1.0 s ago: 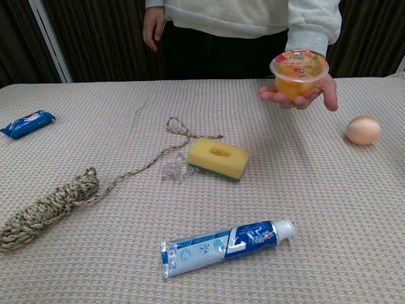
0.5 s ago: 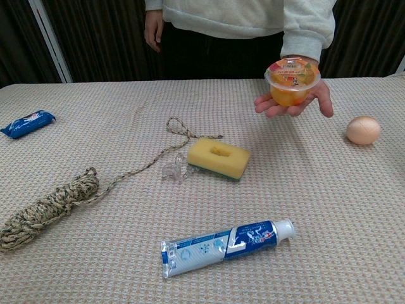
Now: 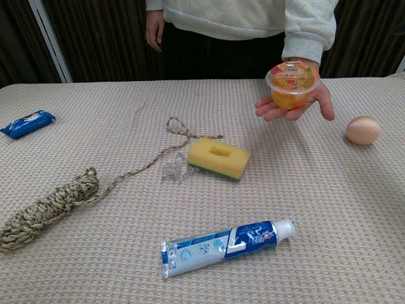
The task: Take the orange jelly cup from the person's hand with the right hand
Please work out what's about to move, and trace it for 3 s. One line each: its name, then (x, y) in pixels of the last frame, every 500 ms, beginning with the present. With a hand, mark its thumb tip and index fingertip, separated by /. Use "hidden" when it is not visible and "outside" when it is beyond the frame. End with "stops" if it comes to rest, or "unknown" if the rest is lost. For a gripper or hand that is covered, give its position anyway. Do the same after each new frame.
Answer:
orange jelly cup: (292, 84) (291, 84) (283, 84) (284, 88) (290, 70) (386, 118) (402, 167)
robot hand: outside (300, 99)/(280, 45) (274, 106)/(258, 58) (275, 104)/(264, 73) (283, 90)/(268, 53) (383, 140)/(362, 98) (404, 192)/(383, 149)
human hand on the right: (330, 118)/(291, 118) (329, 119)/(287, 120) (323, 120)/(277, 122) (327, 122)/(278, 126) (318, 122)/(269, 132) (324, 119)/(275, 130) (325, 119)/(277, 130)

